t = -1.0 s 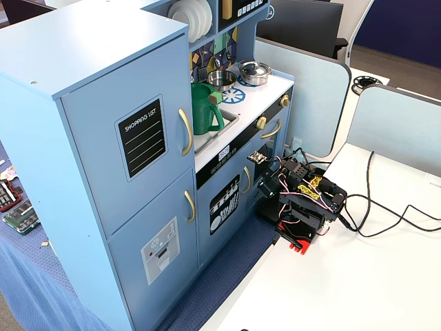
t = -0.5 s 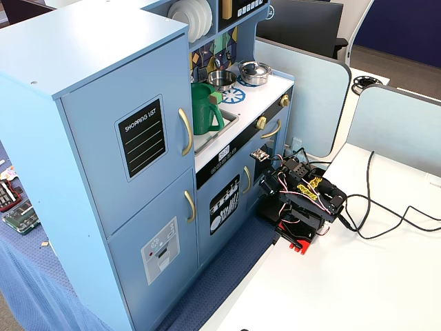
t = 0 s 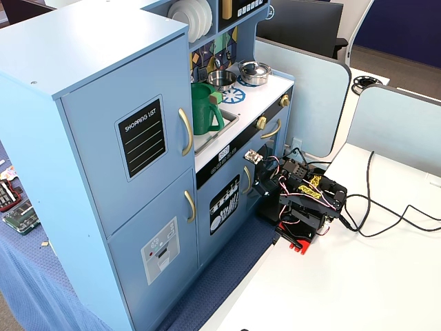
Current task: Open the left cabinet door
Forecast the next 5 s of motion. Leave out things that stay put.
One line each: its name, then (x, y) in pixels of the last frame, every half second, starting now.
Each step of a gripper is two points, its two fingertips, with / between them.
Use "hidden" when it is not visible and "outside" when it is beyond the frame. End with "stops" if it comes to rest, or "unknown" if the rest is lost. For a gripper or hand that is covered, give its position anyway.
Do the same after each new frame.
blue cabinet door with shopping list: (137, 132) (137, 132) (137, 132) (137, 132) (137, 132) (143, 137) (149, 140) (149, 140) (149, 141) (158, 150) (160, 154)
gripper: (252, 190)/(252, 190) (225, 170)/(225, 170) (211, 140)/(211, 141) (205, 136)/(205, 141) (195, 132)/(194, 139) (191, 144)/(192, 152) (204, 140)/(205, 148) (225, 123)/(225, 129) (208, 128)/(207, 134) (207, 147)/(208, 153) (205, 140)/(205, 146)

